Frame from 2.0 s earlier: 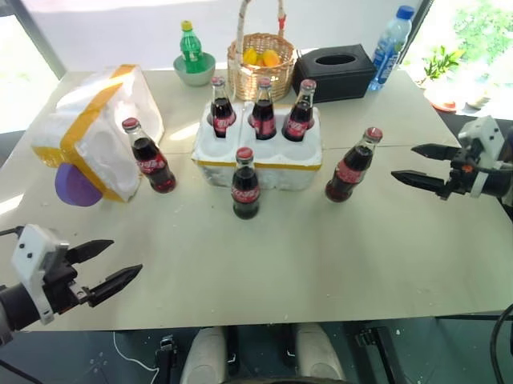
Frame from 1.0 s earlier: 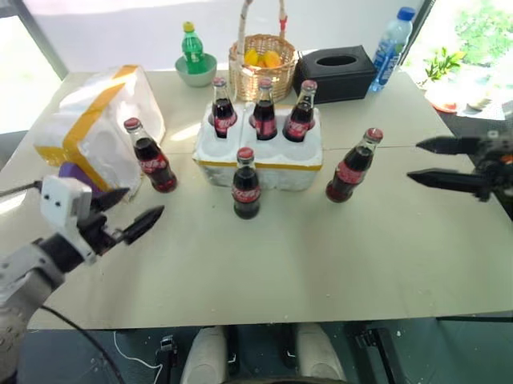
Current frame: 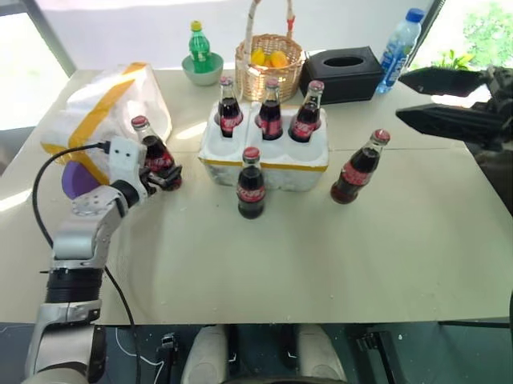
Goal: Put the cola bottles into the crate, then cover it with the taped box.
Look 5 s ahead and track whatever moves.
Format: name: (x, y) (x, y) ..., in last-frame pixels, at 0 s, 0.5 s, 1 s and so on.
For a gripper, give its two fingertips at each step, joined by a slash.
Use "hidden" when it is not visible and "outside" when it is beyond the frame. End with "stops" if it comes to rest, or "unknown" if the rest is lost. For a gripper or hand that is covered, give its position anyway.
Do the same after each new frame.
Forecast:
glass cola bottle: (157, 155) (165, 150) (234, 84) (271, 120) (273, 135) stops
glass cola bottle: (248, 185) (248, 185) (248, 185) (248, 185) (248, 185) (248, 185) (252, 180) (244, 171) (219, 120) (225, 127) (223, 132)
left gripper: (147, 157)/(182, 167) (159, 154)/(188, 165) (235, 94)/(256, 111) (272, 116)/(284, 143) (241, 97)/(252, 129) (231, 147)/(236, 184) (248, 167)/(256, 199) (248, 166)/(260, 191) (225, 120)/(241, 139) (230, 116)/(241, 140) (214, 116)/(232, 143)
right gripper: (398, 78)/(394, 113) (397, 83)/(390, 114) (409, 91)/(396, 121) (417, 111)/(397, 141) (408, 113)/(388, 141) (397, 112)/(379, 140) (394, 112)/(377, 141) (396, 111)/(376, 138) (395, 110)/(375, 136) (396, 120)/(376, 145) (400, 140)/(376, 159)

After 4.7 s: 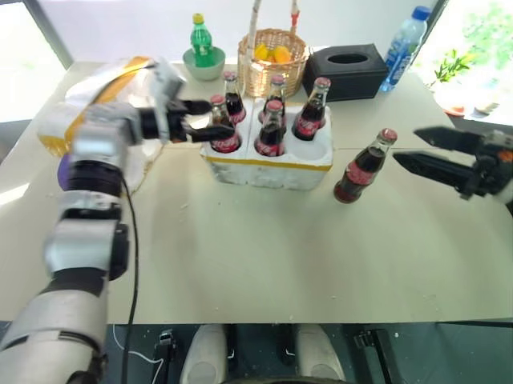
glass cola bottle: (358, 168) (358, 168) (358, 168) (363, 128) (339, 96) (300, 135) (299, 138) (304, 138) stops
white foam box with yellow tape: (103, 131) (103, 131) (103, 131) (103, 131) (103, 131) (103, 131) (103, 131) (103, 130) (105, 125) (146, 104) (212, 73)
left gripper: (216, 106)/(236, 130) (213, 122)/(229, 152) (211, 139)/(223, 173) (212, 142)/(223, 178) (210, 141)/(222, 178) (171, 144)/(183, 173) (84, 151)/(95, 160) (81, 182)/(90, 188) (96, 173)/(103, 179) (120, 143)/(126, 149) (158, 98)/(163, 105)
right gripper: (413, 132)/(392, 155) (391, 146)/(365, 161) (369, 160)/(339, 167) (362, 126)/(331, 131) (334, 93)/(305, 105) (324, 111)/(299, 133) (371, 79)/(348, 108) (359, 84)/(347, 123) (357, 96)/(346, 136) (373, 105)/(357, 140) (392, 111)/(372, 141)

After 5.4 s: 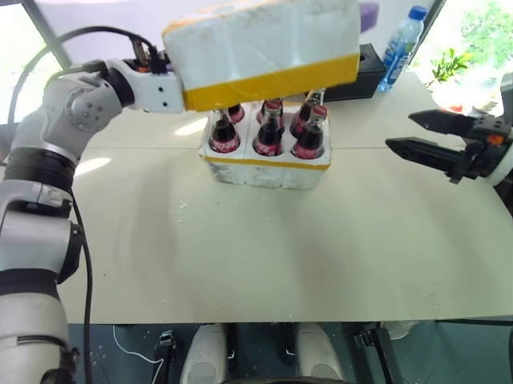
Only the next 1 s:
white foam box with yellow tape: (264, 48) (267, 79) (269, 101)
left gripper: (188, 62)/(192, 70) (166, 86)/(175, 101) (136, 114)/(154, 136)
right gripper: (408, 116)/(385, 142) (402, 124)/(380, 148) (396, 129)/(376, 153)

